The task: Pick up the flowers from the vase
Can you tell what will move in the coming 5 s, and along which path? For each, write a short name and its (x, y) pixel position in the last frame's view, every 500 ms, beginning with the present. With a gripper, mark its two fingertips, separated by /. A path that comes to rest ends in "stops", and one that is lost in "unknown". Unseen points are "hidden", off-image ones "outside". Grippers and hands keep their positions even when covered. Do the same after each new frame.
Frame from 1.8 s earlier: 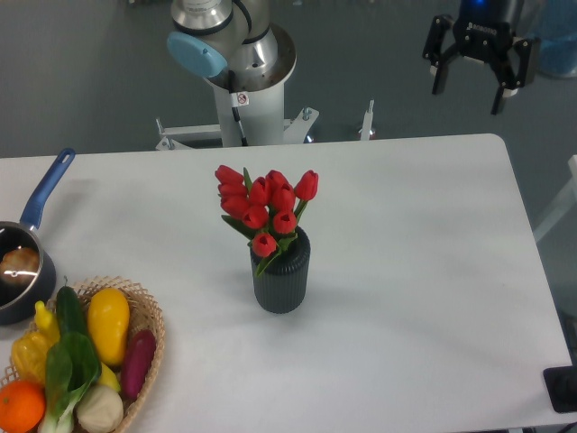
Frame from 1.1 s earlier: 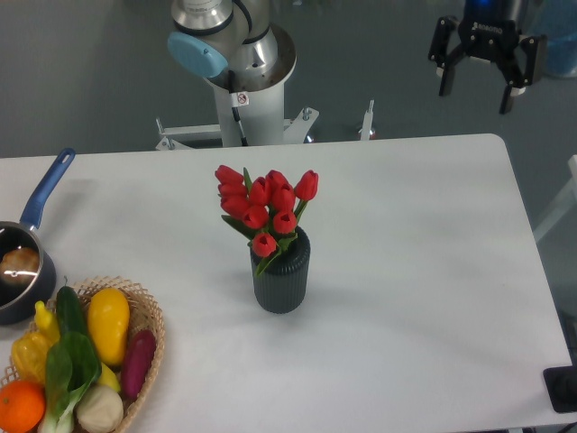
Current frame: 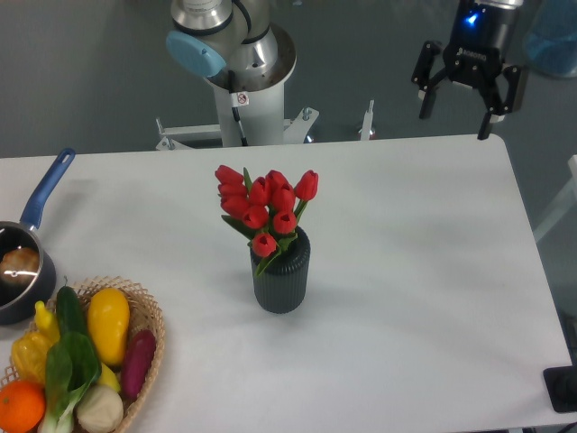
gripper: (478, 139)/(424, 120) (465, 155)/(410, 133) (446, 167)/(394, 143) (448, 168)/(394, 145) (443, 170)/(391, 146) (417, 183)/(368, 156) (385, 204)/(343, 172) (363, 215)/(324, 180) (346, 225)/(310, 188) (335, 231)/(300, 194) (322, 235)/(286, 197)

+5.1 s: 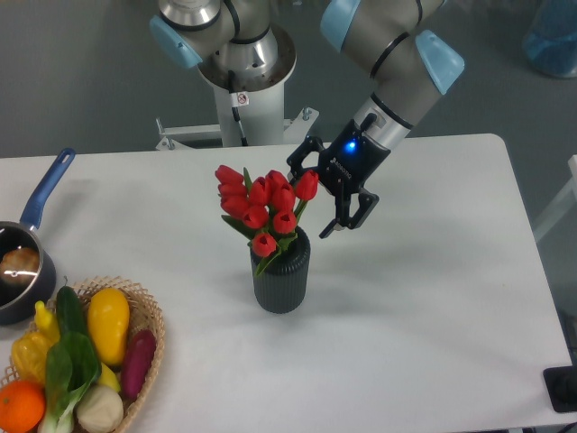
gripper: (321, 235)/(286, 197) (306, 239)/(272, 199) (295, 248)/(263, 207) (291, 251)/(259, 210) (293, 252)/(261, 211) (291, 250)/(262, 213) (288, 248)/(262, 215) (287, 246)/(263, 216) (283, 245)/(260, 216) (280, 242)/(260, 217) (278, 239)/(261, 218)

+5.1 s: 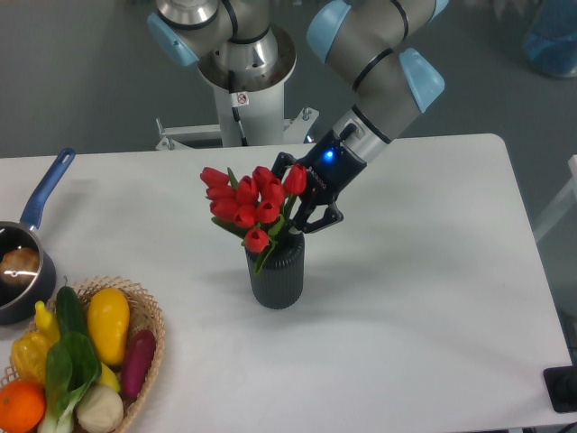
red tulip bouquet: (257, 217) (256, 218) (253, 215) (250, 211) (249, 202) (253, 193) (261, 183) (268, 174) (277, 162) (288, 152) (293, 142)
gripper: (278, 239)/(261, 218) (278, 238)/(261, 216) (274, 232)/(259, 214) (267, 227)/(252, 210) (266, 220)/(251, 205) (265, 209)/(251, 195) (275, 204)/(260, 190) (284, 196)/(268, 182) (291, 187)/(274, 173) (299, 177)/(281, 163) (305, 168)/(287, 154)

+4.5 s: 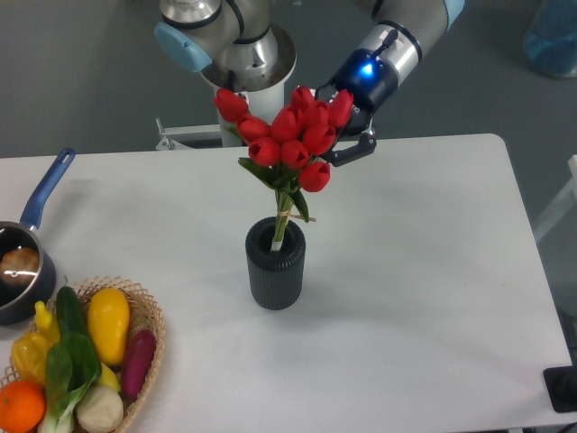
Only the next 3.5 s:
red tulip bouquet: (288, 152) (293, 142) (298, 133) (312, 122) (355, 117) (399, 112) (420, 115) (427, 119)
gripper: (299, 177)/(281, 163) (305, 168)/(287, 154) (307, 158)/(288, 144) (312, 146)/(292, 132) (346, 133)/(325, 119) (403, 136)/(381, 123) (427, 142)/(404, 130) (427, 144)/(405, 132)

